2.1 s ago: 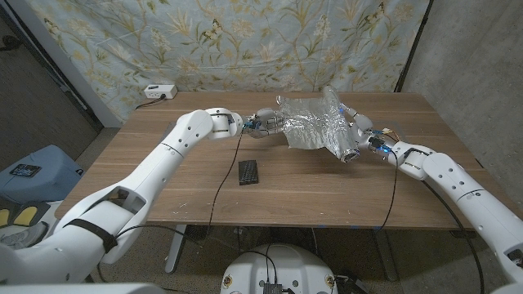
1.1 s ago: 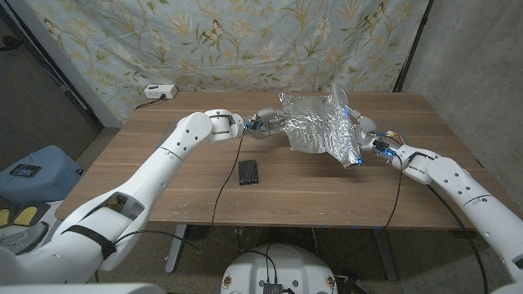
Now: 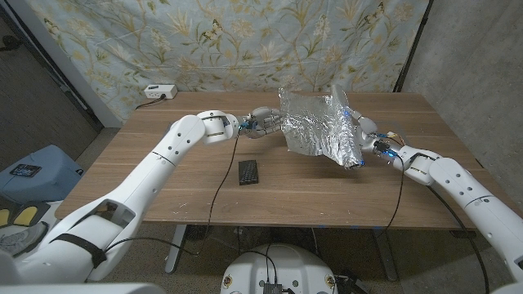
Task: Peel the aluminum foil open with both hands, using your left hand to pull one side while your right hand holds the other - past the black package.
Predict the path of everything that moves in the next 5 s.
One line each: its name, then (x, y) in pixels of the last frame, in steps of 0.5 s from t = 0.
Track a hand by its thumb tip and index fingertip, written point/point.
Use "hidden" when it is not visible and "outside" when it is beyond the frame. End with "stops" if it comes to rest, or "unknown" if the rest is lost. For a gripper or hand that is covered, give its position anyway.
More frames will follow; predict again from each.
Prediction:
aluminum foil roll with sheet: (323, 126) (321, 125) (319, 124) stops
left hand: (283, 114)/(290, 114) (279, 114)/(286, 114) (276, 112)/(283, 113) (273, 111)/(280, 112) (270, 110)/(276, 111) (267, 108)/(273, 110) (265, 106)/(272, 108) (264, 106)/(271, 107) (262, 105)/(269, 106) (260, 104)/(267, 105) (258, 102)/(265, 103)

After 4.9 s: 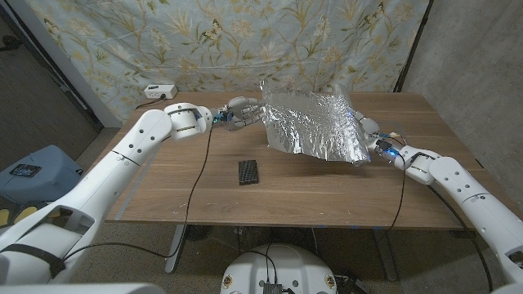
left hand: (258, 102)/(266, 104) (256, 100)/(263, 100) (252, 96)/(261, 97) (252, 92)/(261, 102) (262, 91)/(269, 104) (273, 91)/(281, 104) (281, 92)/(289, 104) (289, 96)/(296, 104) (293, 102)/(299, 104) stops

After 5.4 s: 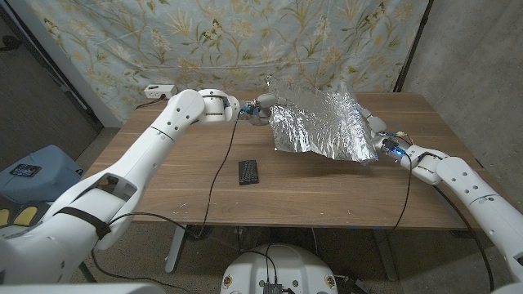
aluminum foil roll with sheet: (322, 123) (322, 123) (323, 124) (322, 125) (320, 125) (317, 126) (315, 126) (311, 126) (307, 127) (305, 128) (302, 128)
left hand: (291, 105)/(296, 106) (288, 105)/(293, 107) (285, 104)/(290, 107) (282, 103)/(287, 106) (278, 102)/(284, 106) (273, 101)/(279, 105) (268, 100)/(274, 103) (261, 100)/(267, 103) (258, 100)/(264, 104) (253, 101)/(259, 105) (249, 103)/(255, 107)

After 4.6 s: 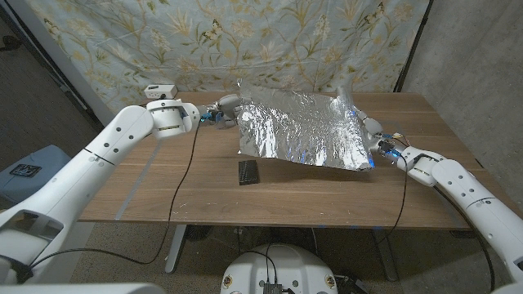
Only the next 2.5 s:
aluminum foil roll with sheet: (304, 128) (302, 128) (297, 131) (293, 133) (288, 136) (285, 137)
left hand: (253, 101)/(258, 105) (248, 103)/(254, 107) (241, 105)/(247, 109) (235, 108)/(240, 113) (229, 111)/(235, 116) (227, 114)/(234, 118)
right hand: (354, 108)/(344, 118) (355, 106)/(345, 117) (352, 107)/(343, 118) (349, 109)/(340, 119) (344, 112)/(335, 122) (341, 113)/(332, 123)

